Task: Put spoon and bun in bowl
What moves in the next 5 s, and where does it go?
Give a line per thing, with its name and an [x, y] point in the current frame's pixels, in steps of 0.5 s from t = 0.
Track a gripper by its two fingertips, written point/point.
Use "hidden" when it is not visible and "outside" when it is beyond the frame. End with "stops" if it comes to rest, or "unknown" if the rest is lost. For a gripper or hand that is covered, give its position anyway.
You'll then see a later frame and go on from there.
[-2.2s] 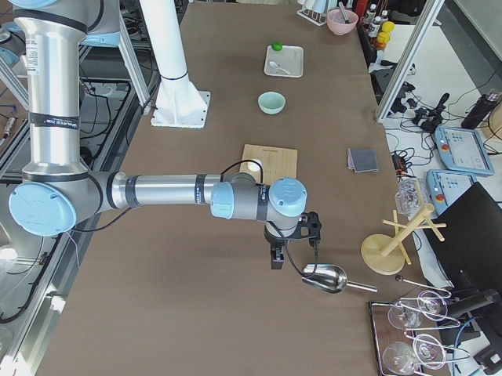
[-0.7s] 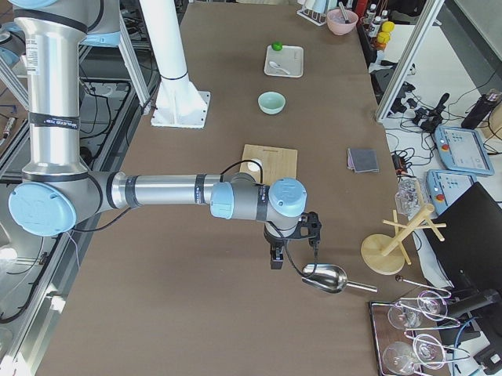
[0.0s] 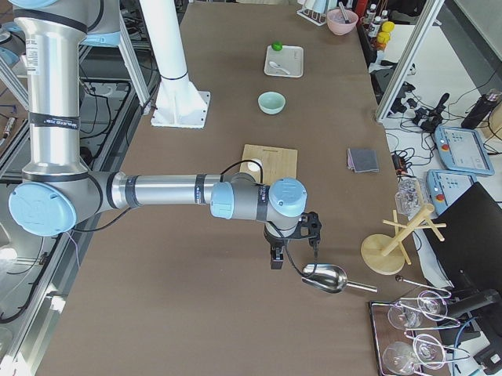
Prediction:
robot's left gripper: outside outside outside outside/[287, 6] [295, 18]/[288, 23] [291, 42]/[283, 47] [289, 58]/[281, 63] [285, 64]/[277, 69] [283, 67]/[277, 71] stops
robot's right gripper: [273, 235]/[274, 262] [274, 234]/[275, 262] [275, 233]/[276, 261] [279, 225]/[281, 253] [283, 218]/[286, 245] [285, 210]/[291, 236] [286, 199]/[294, 224] [285, 190]/[295, 214] [286, 182]/[296, 205] [285, 180]/[294, 203] [284, 179]/[294, 201]

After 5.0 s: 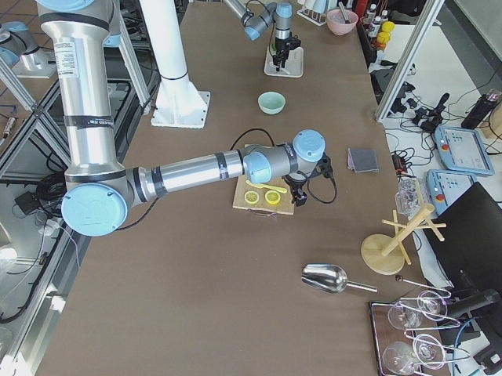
white spoon: [278, 67] [278, 67] [279, 65] [284, 64] [290, 63] [293, 64] [290, 68] [286, 77] [281, 87] [278, 95] [278, 101]
white bun: hidden hidden hidden hidden hidden [254, 165] [254, 164] [256, 157] [258, 150] [261, 140] [264, 122]
robot's left gripper: [281, 69]/[276, 72] [280, 70]/[278, 72] [280, 68]/[279, 69] [288, 60]/[287, 61] [294, 61]/[293, 62] [295, 66]/[295, 67] [294, 70]/[293, 71] [291, 77]/[290, 78] [281, 90]/[281, 91] [278, 98]/[278, 99] [284, 87]/[282, 92]
robot's right gripper: [284, 179]/[294, 201] [284, 176]/[294, 198] [286, 171]/[295, 192] [288, 149]/[292, 169] [273, 141]/[274, 158] [259, 151]/[260, 166] [254, 158]/[254, 169] [254, 155]/[254, 159] [257, 147]/[258, 151] [260, 141]/[260, 143] [264, 123]/[264, 125]

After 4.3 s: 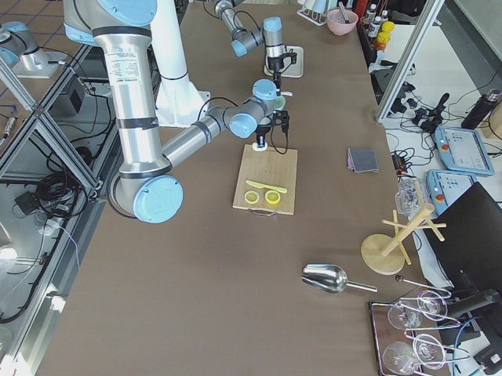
white bun: [260, 146] [263, 128] [266, 114] [270, 105] [273, 96] [275, 95] [275, 97] [272, 101] [270, 105] stops
robot's left gripper: [278, 96]/[278, 97] [280, 94]/[278, 98] [296, 68]/[292, 74] [302, 44]/[298, 52] [304, 27]/[300, 36] [301, 21]/[298, 30] [302, 16]/[299, 25] [302, 16]/[298, 25] [300, 13]/[296, 22] [297, 7]/[293, 15] outside/[290, 0]
robot's right gripper: [259, 144]/[259, 147] [262, 131]/[262, 134] [265, 109]/[265, 112] [270, 97]/[270, 99] [273, 93]/[273, 96] [275, 91]/[275, 94] [275, 89]/[275, 97] [273, 84]/[273, 98] [279, 113]/[282, 128] [294, 152]/[295, 170] [287, 206]/[289, 230]

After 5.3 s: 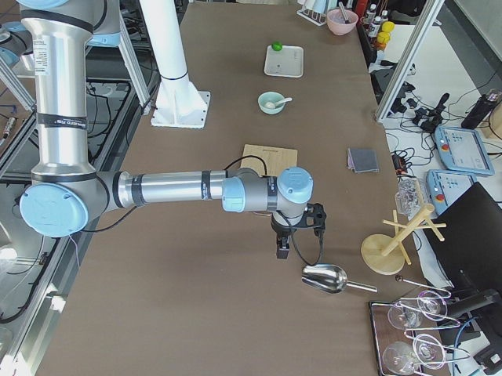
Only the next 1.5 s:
robot's right gripper: [279, 227]/[280, 254] [274, 236]/[273, 263] [272, 239]/[270, 267] [272, 239]/[270, 267]

